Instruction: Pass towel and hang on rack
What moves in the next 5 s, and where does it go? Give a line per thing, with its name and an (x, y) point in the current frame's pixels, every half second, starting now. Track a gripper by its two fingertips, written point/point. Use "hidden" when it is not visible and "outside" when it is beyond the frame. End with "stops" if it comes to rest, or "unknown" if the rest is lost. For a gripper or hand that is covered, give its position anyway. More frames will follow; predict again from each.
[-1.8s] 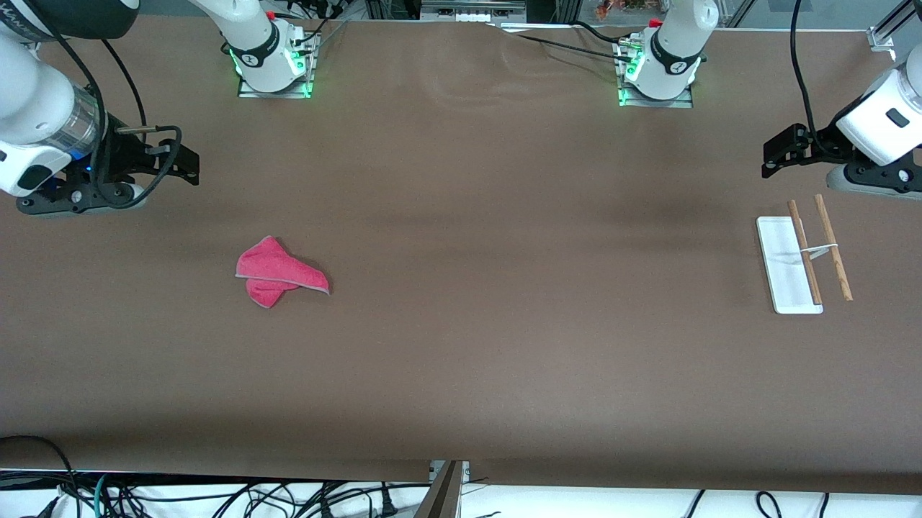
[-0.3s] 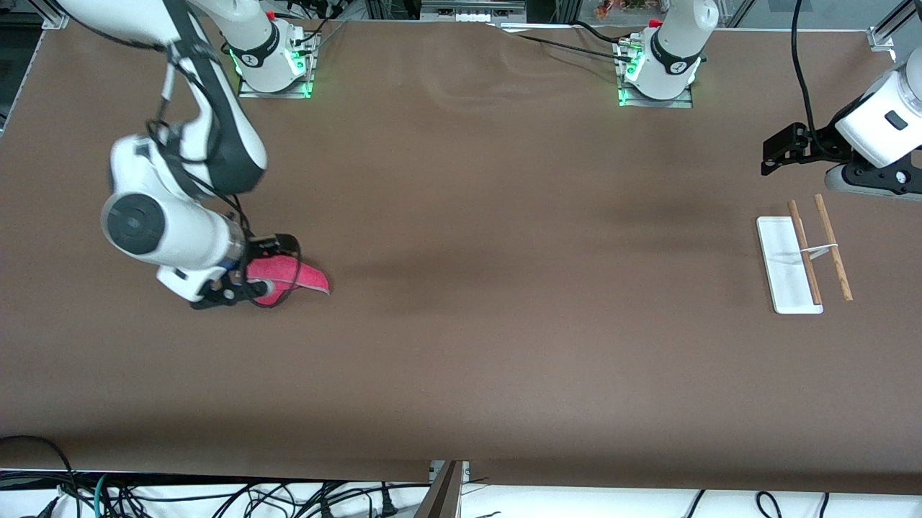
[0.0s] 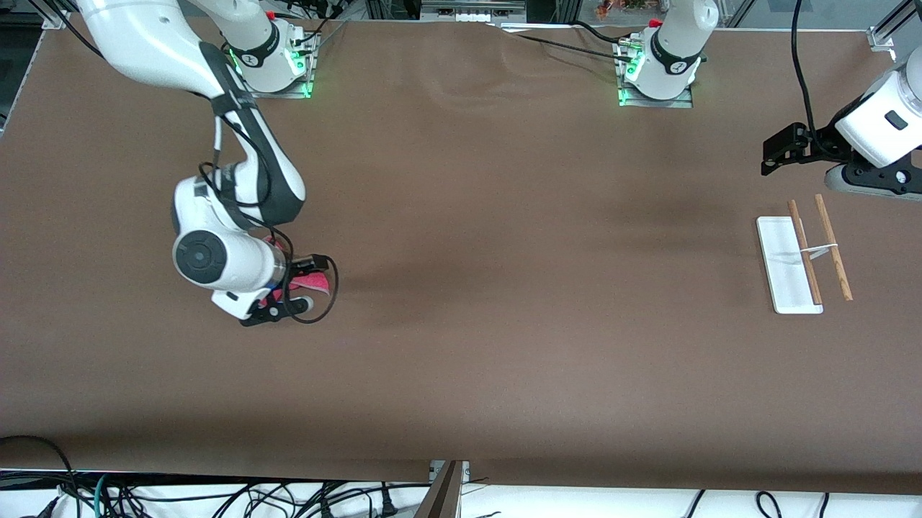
pink towel: (278, 272) (278, 272) hidden (278, 272) (280, 272) (301, 274) (328, 244) (387, 196) (410, 170) (441, 145) (504, 115)
robot's left gripper: (766, 170)/(826, 178) (766, 170)/(826, 178) (766, 170)/(826, 178) (766, 170)/(826, 178) (766, 170)/(826, 178) (767, 170)/(826, 178) (767, 170)/(826, 178) (731, 164)/(785, 175) (655, 154)/(694, 178) (619, 169)/(637, 214) (564, 154)/(572, 207)
robot's right gripper: (278, 278)/(318, 269) (305, 289)/(341, 276) (306, 298)/(340, 282) (305, 295)/(322, 286) (317, 285)/(318, 285) (297, 273)/(297, 273) (318, 220)/(319, 220) (391, 150)/(392, 150) (402, 132)/(403, 131) (450, 107)/(451, 107) (518, 75)/(519, 75)

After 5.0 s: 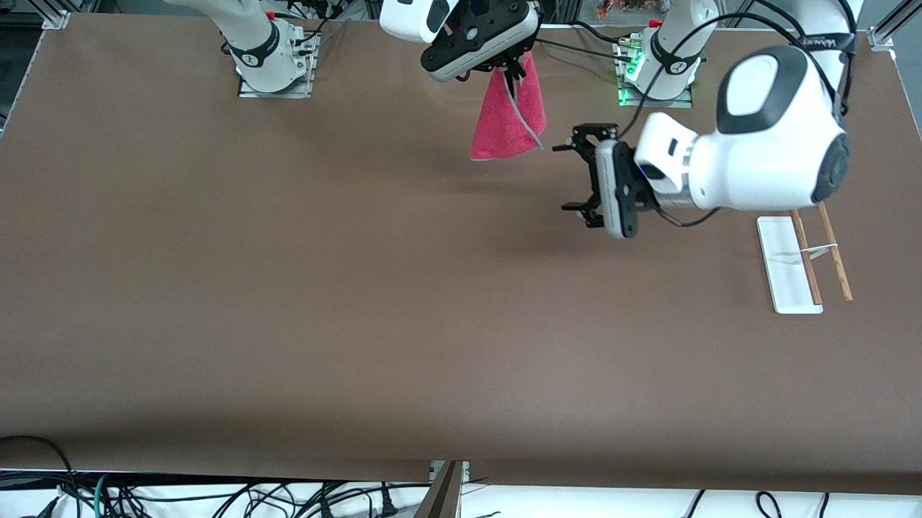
pink towel: (509, 114) (498, 111) (501, 116) (499, 117) (497, 117) (497, 118) (508, 173) (567, 211) (658, 239) (795, 249) (815, 243)
robot's left gripper: (559, 151)/(567, 204) (543, 110)/(550, 167) (525, 119)/(530, 174) (523, 116)/(526, 154) (522, 130)/(523, 145) (523, 137)/(523, 138) (523, 138)/(523, 139) (568, 167)/(568, 168) (709, 197)/(709, 198) (852, 206)/(852, 207) (914, 212)/(914, 213)
robot's right gripper: (520, 74)/(521, 74) (522, 74)/(523, 74) (522, 75)/(523, 74) (521, 75)/(523, 75) (521, 77)/(522, 76) (521, 77)/(522, 77) (496, 97)/(530, 81) (367, 169)/(424, 148) (215, 225)/(270, 214) (124, 189)/(182, 182) (113, 191)/(172, 184)

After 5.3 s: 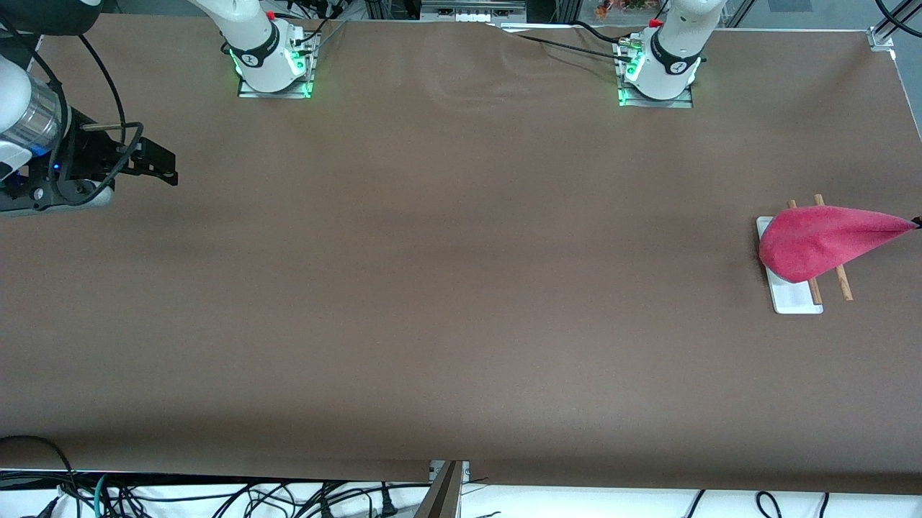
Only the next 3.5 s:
pink towel: (825, 240) (816, 239) (805, 240) stops
robot's left gripper: (918, 225)/(918, 225) (902, 241)/(904, 243) (895, 236)/(916, 257) (905, 238)/outside (854, 216)/(898, 250) (813, 204)/(873, 223) (800, 191)/(860, 202) (771, 190)/(830, 197)

